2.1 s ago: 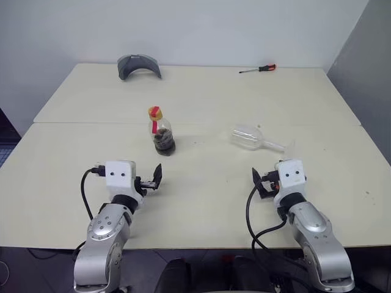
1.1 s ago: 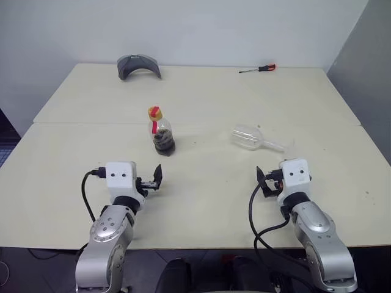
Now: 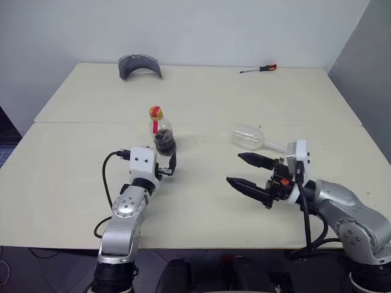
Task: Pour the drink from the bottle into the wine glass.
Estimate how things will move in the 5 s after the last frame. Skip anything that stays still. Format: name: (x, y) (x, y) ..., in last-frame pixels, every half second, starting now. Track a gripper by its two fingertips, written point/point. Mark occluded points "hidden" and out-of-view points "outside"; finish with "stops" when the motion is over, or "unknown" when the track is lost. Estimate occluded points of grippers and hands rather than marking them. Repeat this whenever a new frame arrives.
plastic bottle with dark drink: (162, 134) (162, 133) (163, 132) (164, 130) (165, 128) (166, 128) (168, 129) (167, 138) (186, 148) (194, 150) (195, 146)
yellow bottle cap with red tape: (155, 113) (155, 112) (154, 110) (157, 110) (159, 108) (161, 107) (163, 109) (161, 118) (184, 128) (192, 128) (193, 124)
left gripper: (141, 148)/(175, 151) (143, 140)/(176, 142) (142, 131)/(173, 133) (148, 123)/(180, 125) (151, 121)/(182, 122) (153, 119)/(183, 120) (158, 119)/(180, 120) (162, 127)/(181, 133) (185, 137)/(202, 148) (194, 136)/(210, 148) (195, 134)/(211, 145)
right gripper: (226, 178)/(238, 154) (224, 178)/(237, 155) (224, 174)/(237, 153) (225, 171)/(238, 150) (225, 170)/(239, 149) (225, 167)/(239, 145) (224, 164)/(238, 143) (213, 148)/(229, 128) (185, 121)/(203, 101) (178, 126)/(194, 104) (183, 125)/(189, 115)

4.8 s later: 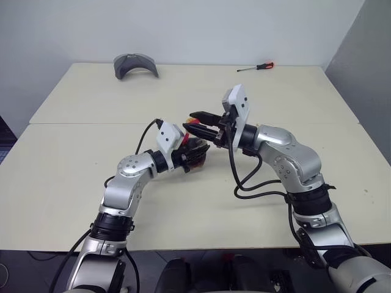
plastic bottle with dark drink: (195, 145) (195, 147) (199, 166) (192, 157) (197, 146) (200, 144) (201, 152) (200, 164) (196, 158) (197, 149) (198, 146)
yellow bottle cap with red tape: (192, 124) (194, 125) (196, 142) (188, 134) (193, 121) (195, 120) (196, 128) (196, 140) (191, 134) (193, 125) (195, 122)
left gripper: (195, 134)/(211, 145) (196, 134)/(212, 145) (207, 154)/(218, 169) (197, 144)/(210, 157) (200, 132)/(215, 144) (202, 130)/(217, 142) (207, 139)/(219, 153) (210, 153)/(221, 168) (203, 145)/(215, 159) (201, 136)/(216, 148) (200, 134)/(216, 147)
right gripper: (182, 125)/(189, 115) (183, 125)/(189, 115) (189, 150)/(187, 132) (202, 142)/(209, 119) (192, 127)/(206, 105) (187, 121)/(196, 107) (189, 129)/(191, 118) (191, 141)/(189, 122) (193, 137)/(196, 112) (184, 127)/(196, 99) (186, 124)/(199, 95)

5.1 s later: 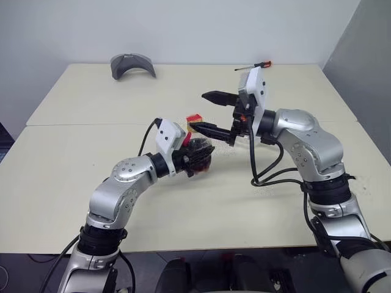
plastic bottle with dark drink: (197, 146) (195, 141) (197, 141) (199, 140) (200, 138) (201, 138) (201, 139) (201, 139) (202, 139) (201, 141) (201, 153)
yellow bottle cap with red tape: (194, 122) (192, 116) (194, 116) (195, 114) (196, 112) (197, 112) (198, 114) (198, 114) (199, 114) (199, 116) (201, 123)
left gripper: (200, 134)/(216, 146) (198, 130)/(213, 142) (200, 130)/(214, 142) (201, 128)/(216, 141) (201, 126)/(217, 138) (202, 127)/(217, 139) (203, 128)/(218, 140) (203, 129)/(218, 141) (203, 129)/(219, 141) (204, 130)/(219, 143) (207, 140)/(219, 154)
right gripper: (189, 124)/(202, 95) (215, 125)/(227, 99) (183, 115)/(195, 89) (185, 115)/(198, 90) (189, 116)/(202, 90) (201, 119)/(213, 94) (210, 121)/(221, 99) (199, 120)/(210, 99) (189, 118)/(198, 100) (191, 115)/(195, 105) (194, 124)/(196, 112)

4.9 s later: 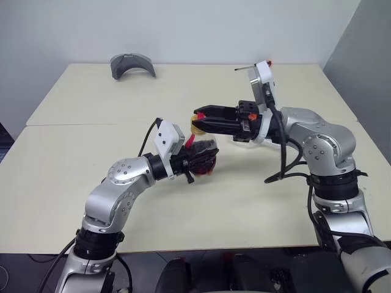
plastic bottle with dark drink: (201, 149) (200, 167) (191, 161) (195, 151) (195, 151) (162, 142) (130, 133) (116, 127) (122, 128) stops
yellow bottle cap with red tape: (199, 122) (210, 125) (243, 156) (253, 164) (253, 164) hidden hidden hidden hidden hidden hidden
left gripper: (206, 136)/(219, 150) (208, 155)/(219, 170) (196, 148)/(208, 162) (200, 139)/(213, 153) (200, 139)/(213, 153) (160, 132)/(176, 140) (121, 124)/(140, 128) (103, 120)/(126, 121) (111, 123)/(141, 127) (112, 128)/(146, 133) (103, 142)/(139, 145)
right gripper: (192, 122)/(194, 112) (205, 129)/(203, 115) (236, 157)/(239, 149) (246, 162)/(253, 157) (239, 163)/(259, 154) (213, 155)/(232, 141) (188, 147)/(205, 128) (173, 141)/(191, 120) (176, 139)/(194, 119) (177, 138)/(195, 118) (185, 140)/(202, 122)

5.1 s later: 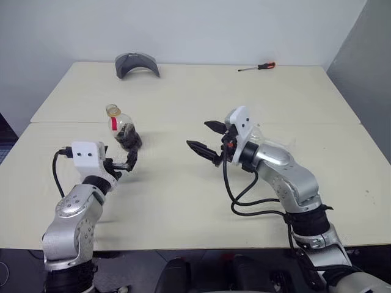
clear wine glass: (258, 139) (257, 138) (258, 138) (259, 138) (247, 125) (225, 101) (205, 84) (199, 121) (202, 123) (210, 130) (218, 136)
left gripper: (101, 146)/(137, 147) (188, 161)/(204, 184) (198, 161)/(213, 185) (204, 159)/(219, 183) (200, 157)/(216, 179) (191, 155)/(209, 176) (180, 156)/(200, 173) (167, 159)/(191, 173) (169, 153)/(192, 168) (170, 152)/(194, 167) (172, 152)/(195, 167)
right gripper: (186, 141)/(204, 123) (252, 148)/(269, 124) (256, 148)/(270, 124) (261, 151)/(269, 125) (251, 135)/(255, 121) (229, 113)/(234, 106) (205, 97)/(211, 95) (197, 127)/(203, 125) (203, 132)/(209, 130) (213, 135)/(217, 132) (223, 138)/(224, 133)

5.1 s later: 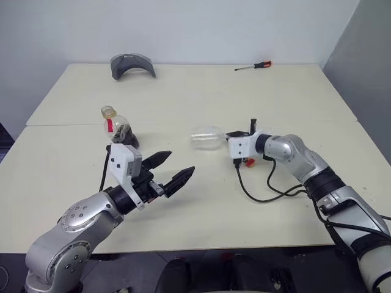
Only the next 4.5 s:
clear wine glass: (220, 137) (221, 139) (220, 135) (217, 130) (218, 128) (221, 131) (222, 134) (221, 133) (217, 127) (214, 121)
right gripper: (225, 139)/(226, 134) (231, 144)/(229, 134) (234, 146)/(231, 129) (228, 138)/(226, 122) (227, 130)/(227, 124) (231, 133)/(231, 128) (235, 140)/(234, 131) (234, 140)/(233, 121) (227, 138)/(225, 115) (229, 129)/(228, 124)

